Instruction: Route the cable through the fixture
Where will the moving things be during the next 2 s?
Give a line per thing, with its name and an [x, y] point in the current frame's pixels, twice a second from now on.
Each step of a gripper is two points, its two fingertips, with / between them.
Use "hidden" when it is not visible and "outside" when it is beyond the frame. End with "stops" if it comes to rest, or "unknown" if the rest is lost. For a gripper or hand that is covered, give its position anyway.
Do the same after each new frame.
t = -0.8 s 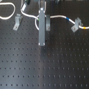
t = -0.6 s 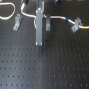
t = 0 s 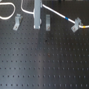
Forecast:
white cable with colored bands: [42, 9] [43, 10] [43, 12] [43, 17] [43, 18]
robot gripper: [39, 7]/[39, 5] [41, 8]/[41, 6] [42, 13]/[42, 11] [41, 19]/[41, 17] [41, 20]/[41, 18]

